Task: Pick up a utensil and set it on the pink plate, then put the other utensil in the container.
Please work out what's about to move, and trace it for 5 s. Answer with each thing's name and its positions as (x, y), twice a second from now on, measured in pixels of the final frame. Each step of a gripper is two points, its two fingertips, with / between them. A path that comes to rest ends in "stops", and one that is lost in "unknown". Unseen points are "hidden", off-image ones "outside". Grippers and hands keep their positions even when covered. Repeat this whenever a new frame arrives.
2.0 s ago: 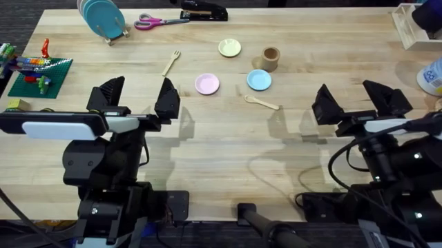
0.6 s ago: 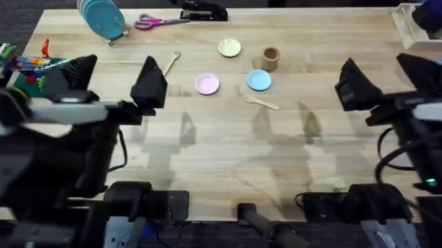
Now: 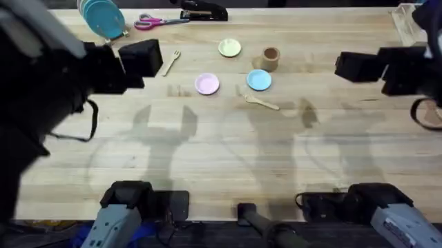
robot's left gripper: (95, 44)/(145, 43) (113, 42)/(157, 44) (120, 46)/(162, 48) (122, 25)/(163, 36) (148, 29)/(178, 42) (158, 55)/(182, 64) (162, 55)/(185, 64) (160, 53)/(183, 61) (162, 57)/(182, 64) (167, 59)/(176, 63) (173, 59)/(174, 59)
robot's right gripper: (342, 58)/(385, 58) (324, 68)/(363, 64) (316, 74)/(354, 61) stops

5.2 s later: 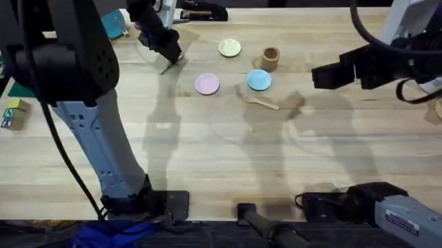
wooden fork: (172, 63) (165, 50) (158, 37) (174, 49) (190, 64) (199, 74) (202, 78) (204, 83) (202, 84) (198, 85) (198, 85)
pink plate: (207, 84) (207, 84) (207, 84) (207, 84) (207, 84) (207, 84) (207, 84) (207, 84) (204, 83) (199, 84) (198, 84)
robot's left gripper: (173, 59)/(174, 59) (169, 51)/(169, 51) (160, 31)/(160, 31) (172, 46)/(173, 46) (194, 61)/(195, 61) (201, 71)/(201, 71) (202, 79)/(202, 79) (205, 81)/(205, 81) (197, 81)/(214, 80) (192, 82)/(220, 81) (184, 63)/(217, 65)

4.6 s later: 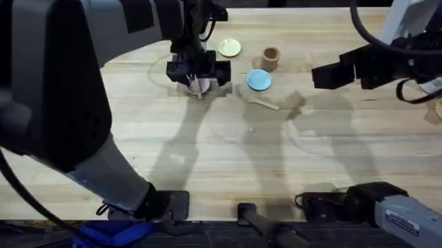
robot's left gripper: (191, 83)/(219, 82) (181, 58)/(216, 62) (185, 53)/(221, 67) (182, 76)/(211, 94) (184, 72)/(207, 97) (182, 66)/(204, 94) stops
robot's right gripper: (316, 74)/(354, 61) (316, 74)/(354, 61) (316, 74)/(354, 61) (316, 74)/(354, 61) (316, 74)/(354, 61) (316, 74)/(354, 61) (294, 85)/(324, 65) (264, 104)/(284, 83) (257, 113)/(273, 91) (254, 113)/(268, 92) (252, 112)/(266, 91)

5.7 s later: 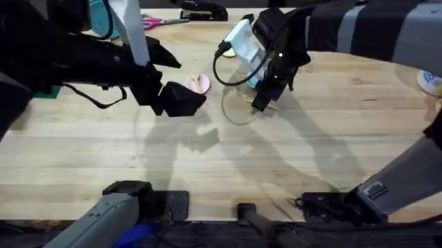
wooden spoon: (262, 103) (262, 104) (262, 106) (260, 94) (259, 68) (264, 42) (278, 13) (272, 6) (269, 8) (272, 15) (271, 23)
robot's right gripper: (259, 107)/(264, 99) (261, 105)/(263, 102) (263, 106)/(263, 106) (263, 97)/(263, 97) (259, 70)/(259, 70) (266, 46)/(266, 46) (278, 11)/(278, 11) (269, 9)/(269, 9) (266, 6)/(266, 6) (274, 18)/(274, 18) (270, 26)/(271, 26)

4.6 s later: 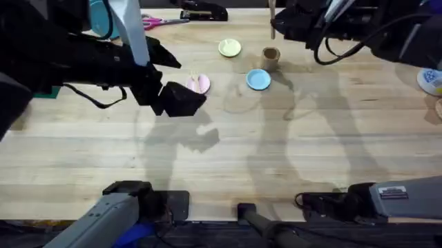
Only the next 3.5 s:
wooden spoon: (272, 17) (271, 25) (269, 37) (268, 44) (267, 48) (267, 52) stops
robot's right gripper: (273, 19)/(273, 19) (272, 28)/(272, 28) (270, 38)/(270, 38) (269, 44)/(269, 44) (268, 48)/(269, 47) (264, 59)/(273, 37) (265, 54)/(276, 38) (278, 52)/(293, 39)

